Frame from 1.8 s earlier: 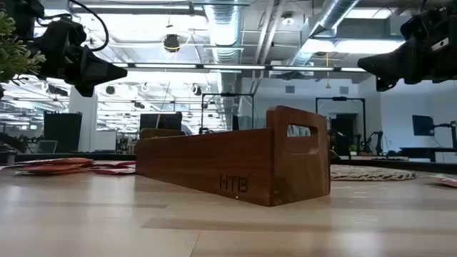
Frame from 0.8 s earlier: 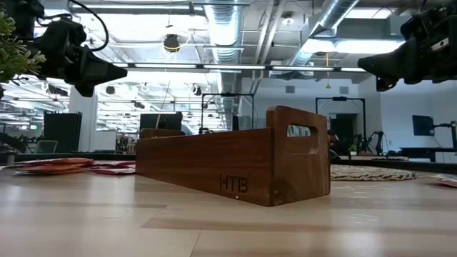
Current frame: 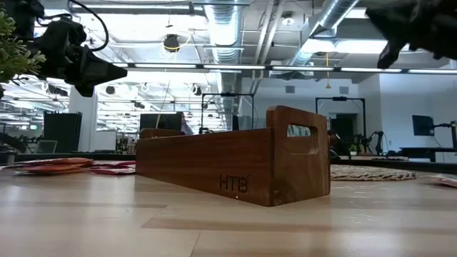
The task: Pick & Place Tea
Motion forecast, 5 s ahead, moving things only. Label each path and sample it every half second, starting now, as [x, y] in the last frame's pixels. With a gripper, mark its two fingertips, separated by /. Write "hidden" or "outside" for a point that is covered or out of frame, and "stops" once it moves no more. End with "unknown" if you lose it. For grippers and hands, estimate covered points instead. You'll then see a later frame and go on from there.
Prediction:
wooden tea box: [237, 161] [237, 161] [237, 161] [239, 155] [246, 130] [263, 99] [299, 111] [312, 145] [314, 154] stops
robot's right gripper: [366, 11]/[366, 11] outside [233, 53]/[237, 60] [222, 133]/[236, 137] [233, 160]/[238, 160] [250, 94]/[250, 95] [293, 119]/[294, 119] [303, 150]/[303, 150] [301, 144]/[303, 143] [308, 45]/[307, 53] outside

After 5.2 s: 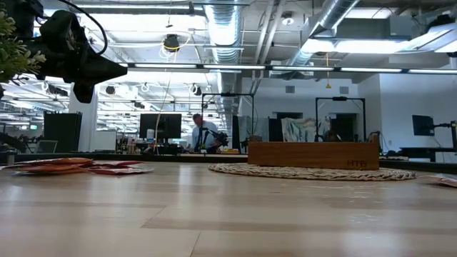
tan vanilla tea packet: hidden hidden hidden hidden hidden [455, 178] [455, 184] [454, 198] [447, 198] stops
robot's left gripper: [127, 73]/[127, 73] [128, 64]/[128, 64] [128, 63]/[128, 63] [128, 63]/[128, 63] [128, 63]/[128, 63] [128, 63]/[128, 63] [123, 31]/[123, 31] [164, 14]/[164, 14] [205, 22]/[205, 22] [301, 87]/[301, 87] [346, 140]/[346, 140]

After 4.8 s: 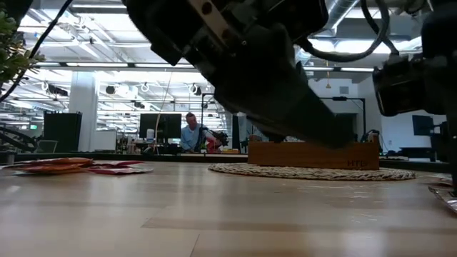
tan vanilla tea packet: [447, 198] [447, 197] [440, 201] [426, 176] [416, 170] [431, 156] [417, 140] [420, 138] [423, 136] [412, 132] [396, 129]
robot's left gripper: [344, 141]/[344, 141] [344, 144]/[344, 144] [337, 157]/[337, 157] [353, 144]/[361, 132] [357, 157]/[372, 138] [370, 156]/[380, 133] [380, 146]/[401, 144] [397, 124]/[421, 123] [401, 123]/[403, 123] [390, 136]/[390, 136] [379, 118]/[379, 118]
robot's right gripper: outside outside [434, 194]/[434, 194] [412, 151]/[412, 151] [401, 135]/[401, 135] [409, 118]/[409, 118] [399, 102]/[399, 102] [408, 102]/[408, 102] [403, 99]/[403, 99] outside/[434, 60] [452, 99]/[427, 105]

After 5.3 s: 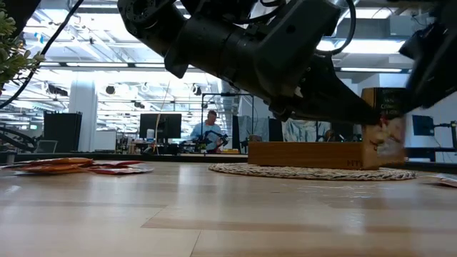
tan vanilla tea packet: [386, 127] [396, 140] [395, 141] [381, 101] [310, 91] [305, 122] [308, 134] [310, 139] stops
robot's left gripper: [378, 119]/[378, 119] [372, 129]/[372, 129] [370, 130]/[370, 130] [285, 95]/[288, 94] [240, 86]/[239, 83] [228, 90]/[226, 88] [229, 90]/[227, 87] [230, 89]/[227, 87] [230, 90]/[229, 89] [230, 90]/[229, 89] [234, 84]/[232, 82]
robot's right gripper: [422, 104]/[408, 109] [410, 88]/[391, 94] [405, 141]/[397, 139] [378, 78]/[378, 78] [306, 93]/[306, 93] [310, 124]/[310, 124] [309, 134]/[309, 134] [312, 133]/[314, 131] [303, 71]/[305, 72] [429, 70]/[415, 78] outside

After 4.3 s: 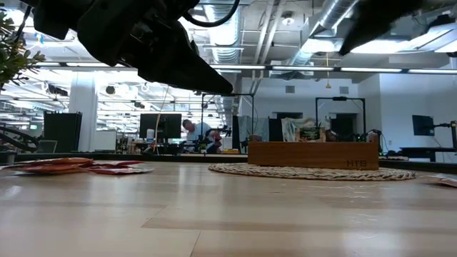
red tea packet: hidden hidden hidden [446, 177] [424, 168] [358, 128] [293, 89] [272, 76] [267, 76] [262, 58] [258, 36]
shiny foil tea packet: [444, 181] [443, 180] [441, 180] [438, 180] [428, 181] [426, 180] stops
robot's left gripper: [230, 90]/[229, 89] [233, 85]/[231, 83] [234, 84]/[232, 83] [234, 85]/[232, 82] [233, 86]/[232, 84] [237, 82]/[236, 78] [257, 83]/[259, 69] [248, 93]/[247, 71] [252, 78]/[251, 62] [256, 62]/[256, 61] [264, 63]/[264, 63]
robot's right gripper: [347, 49]/[341, 55] outside outside outside outside [445, 137]/[445, 137] [321, 86]/[321, 85] [296, 81]/[296, 81] [293, 80]/[293, 80] [291, 81]/[291, 81] [344, 108]/[338, 94]

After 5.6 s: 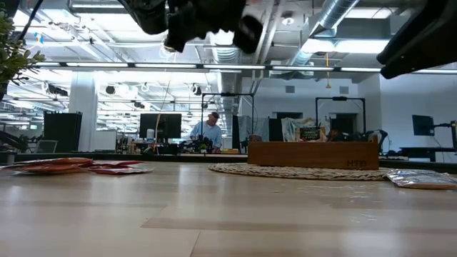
red tea packet: [253, 10] [269, 20] [278, 89] [271, 122] [272, 129] [272, 136] [273, 141] [275, 144] stops
robot's left gripper: outside [269, 25]/[269, 25] [270, 89]/[270, 89] [263, 125]/[263, 125] [265, 126]/[265, 126] [266, 124]/[266, 126] [268, 109]/[268, 112] [268, 133]/[268, 133] [257, 93]/[257, 93] [181, 67]/[181, 67] [124, 120]/[126, 122]
robot's right gripper: [380, 73]/[376, 62] [375, 74]/[372, 65] [365, 71]/[364, 62] [362, 73]/[360, 63] [363, 73]/[361, 64] [363, 73]/[361, 64] [365, 75]/[363, 66] [365, 76]/[363, 66] [367, 75]/[364, 66] [368, 73]/[365, 65] [363, 74]/[361, 65]

